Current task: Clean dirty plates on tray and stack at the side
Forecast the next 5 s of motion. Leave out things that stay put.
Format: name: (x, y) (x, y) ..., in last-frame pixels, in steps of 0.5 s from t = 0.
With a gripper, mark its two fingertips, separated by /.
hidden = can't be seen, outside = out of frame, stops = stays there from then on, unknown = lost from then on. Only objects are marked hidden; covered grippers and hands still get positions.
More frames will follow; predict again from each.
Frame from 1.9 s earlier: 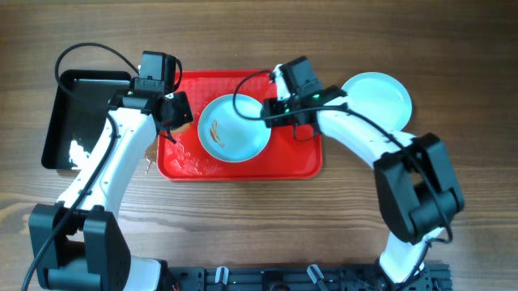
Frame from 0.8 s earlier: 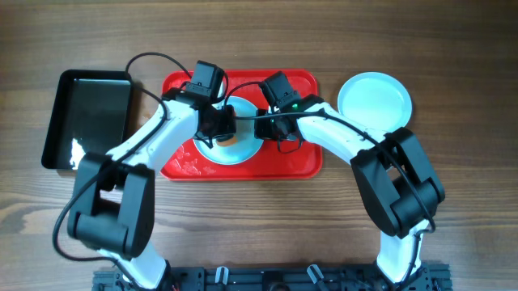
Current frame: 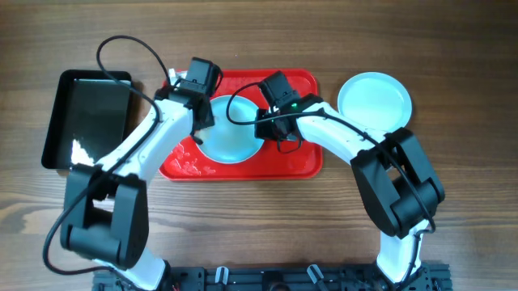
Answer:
light blue plate: (229, 129) (219, 129) (244, 110) (276, 117) (271, 116) (276, 118) (276, 118) (276, 118) (250, 123) (239, 126) (231, 131)
orange and green sponge: (203, 128) (197, 126) hidden (124, 112) (185, 106) (194, 107) (194, 107) (194, 107) (219, 115) (233, 133) (210, 129)
robot's left gripper: (190, 118)/(191, 118) (213, 121)/(213, 121) (137, 92)/(137, 92) (119, 106)/(119, 106) (182, 103)/(182, 103) (196, 105)/(196, 105) (196, 105)/(196, 105) (196, 106)/(196, 106) (215, 107)/(216, 107) (244, 133)/(244, 133) (197, 126)/(197, 126)
robot's right gripper: (264, 131)/(265, 131) (265, 131)/(265, 131) (276, 121)/(276, 121) (265, 79)/(277, 72) (305, 109)/(317, 110) (296, 119)/(304, 119) (309, 110)/(317, 110) (306, 118)/(314, 119) (286, 122)/(286, 122) (271, 127)/(272, 127) (263, 130)/(263, 130)

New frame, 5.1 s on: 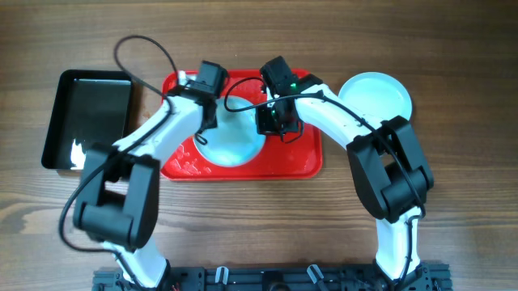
light blue plate: (230, 132) (230, 131) (237, 121) (275, 74) (316, 75) (358, 87) (382, 96) (379, 99) (375, 102) stops
orange and green sponge: (204, 128) (206, 128) (204, 126) (190, 115) (188, 114) (188, 115) (173, 119) (133, 127) (94, 136) (78, 139) (78, 139)
robot's left gripper: (191, 120)/(191, 120) (232, 123)/(232, 123) (188, 111)/(188, 111) (182, 105)/(182, 105) (187, 109)/(187, 109) (187, 112)/(187, 112) (187, 109)/(187, 109) (91, 116)/(92, 116) (83, 127)/(99, 92) (90, 122)/(104, 88) (91, 123)/(104, 88)
robot's right gripper: (265, 131)/(265, 131) (269, 129)/(269, 129) (271, 130)/(271, 130) (319, 58)/(320, 58) (295, 43)/(296, 43) (342, 71)/(342, 71) (395, 99)/(417, 111) (273, 101)/(307, 104) (279, 117)/(321, 116) (315, 162)/(361, 160) (331, 151)/(363, 145)

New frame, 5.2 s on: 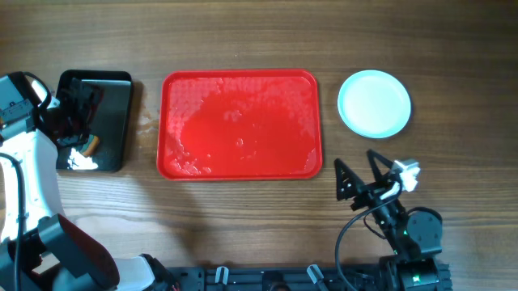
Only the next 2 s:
robot's left gripper: (91, 122)/(104, 88) (91, 122)/(104, 88) (86, 124)/(100, 89) (113, 102)/(147, 87) (139, 152)/(176, 150)
robot's right gripper: (337, 160)/(367, 151) (370, 148)/(411, 146) stops

